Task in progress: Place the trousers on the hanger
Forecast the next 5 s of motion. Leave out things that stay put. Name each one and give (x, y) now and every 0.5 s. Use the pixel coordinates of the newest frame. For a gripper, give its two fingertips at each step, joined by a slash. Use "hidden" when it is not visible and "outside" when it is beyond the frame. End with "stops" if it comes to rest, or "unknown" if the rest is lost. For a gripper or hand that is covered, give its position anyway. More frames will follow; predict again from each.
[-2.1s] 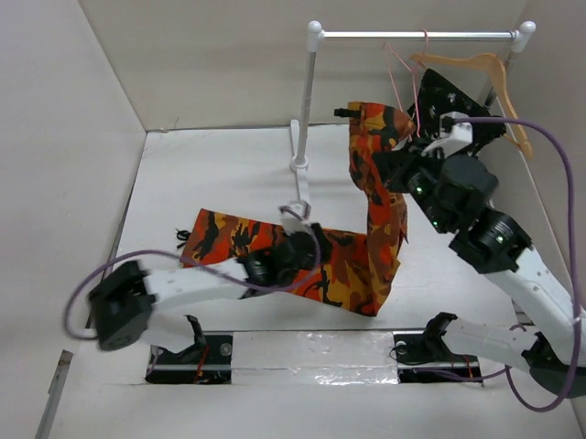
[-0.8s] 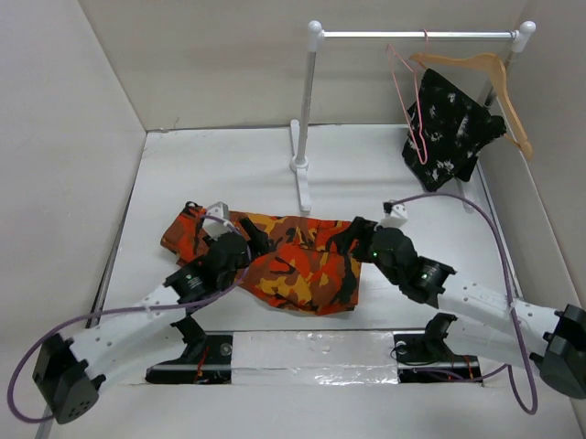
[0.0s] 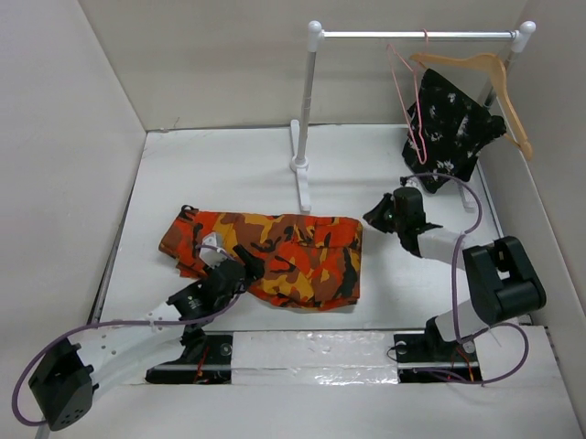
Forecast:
orange camouflage trousers: (273, 255) (273, 255) (278, 247) stops
pink wire hanger: (410, 98) (409, 98) (405, 95) (403, 95) (407, 96) (409, 96) (420, 92) (426, 95) (404, 159) (389, 207) (389, 208)
robot's left gripper: (242, 271)/(261, 260) (248, 269)/(269, 259) (251, 261)/(271, 252) (264, 245)/(267, 244) (282, 221)/(291, 221) (283, 222)/(296, 224) (284, 223)/(296, 225) (280, 222)/(300, 225) (284, 221)/(304, 224) (360, 174)/(382, 181) (384, 183)/(405, 192)
robot's right gripper: (362, 216)/(362, 216) (343, 238)/(362, 244) (356, 229)/(356, 229) (372, 208)/(382, 210) (417, 113)/(438, 120) (405, 123)/(421, 127) (412, 122)/(412, 122) (423, 118)/(423, 118) (395, 196)/(395, 196) (387, 236)/(387, 236) (386, 237)/(386, 237)

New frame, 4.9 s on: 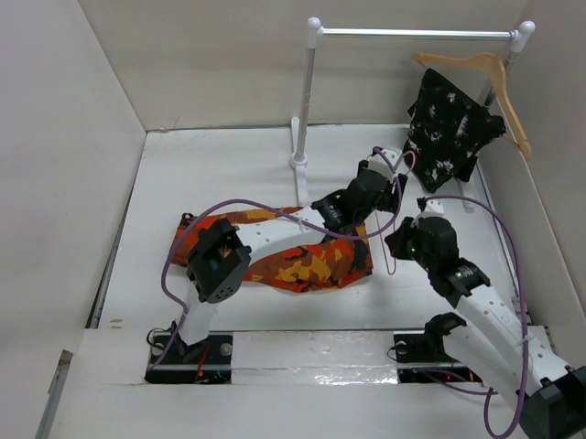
orange camouflage trousers: (279, 245) (279, 245) (279, 245) (279, 245) (279, 245) (282, 246) (307, 248) (337, 241) (338, 242) (341, 243) (343, 241)
pink wire hanger: (389, 208) (385, 212) (375, 232) (373, 244) (369, 247) (363, 246) (345, 243) (326, 251) (324, 251) (325, 239) (331, 227)
robot's left gripper: (381, 183)/(402, 191) (399, 177)/(410, 182) (380, 200)/(383, 200) (359, 217)/(362, 216) (355, 219)/(358, 218) (345, 221)/(347, 221) (330, 219)/(333, 218) (309, 227)/(312, 226) (316, 223)/(319, 223) (322, 205)/(325, 205) (328, 193)/(331, 193)
robot's right gripper: (386, 237)/(386, 237) (386, 237)/(386, 237) (381, 235)/(401, 238) (382, 238)/(382, 238) (361, 238)/(372, 239) (361, 238)/(361, 238) (385, 240)/(385, 240) (413, 228)/(413, 228) (411, 228)/(411, 228) (400, 207)/(421, 210) (326, 244)/(338, 239)

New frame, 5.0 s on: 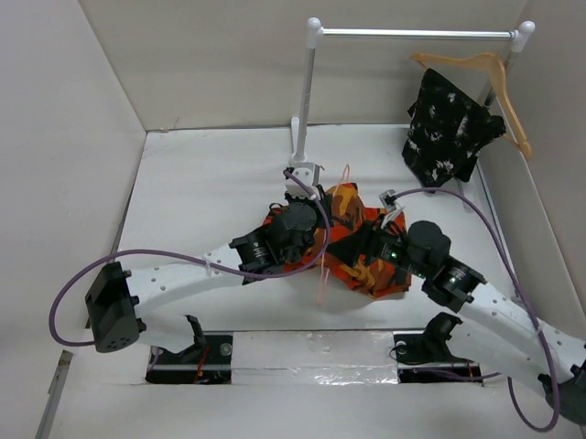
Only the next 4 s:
orange camouflage trousers: (343, 241) (344, 237) (338, 228) (344, 198) (363, 163) (385, 145) (379, 147) stops
pink wire hanger: (331, 227) (332, 219) (340, 198) (357, 160) (379, 112) (394, 87) (390, 103) (389, 110) (389, 110)
robot's left gripper: (328, 193)/(331, 193) (328, 187)/(332, 187) (318, 137)/(351, 140) (241, 165)/(276, 169) (232, 236)/(263, 233) (230, 242)/(259, 237) (232, 242)/(261, 238) (234, 235)/(262, 231) (219, 237)/(242, 231)
robot's right gripper: (326, 244)/(338, 239) (310, 226)/(310, 226) (321, 193)/(321, 193) (340, 144)/(340, 144) (365, 92)/(365, 92) (381, 81)/(381, 81) (375, 92)/(380, 101) (407, 99)/(421, 111) (414, 206)/(433, 202)

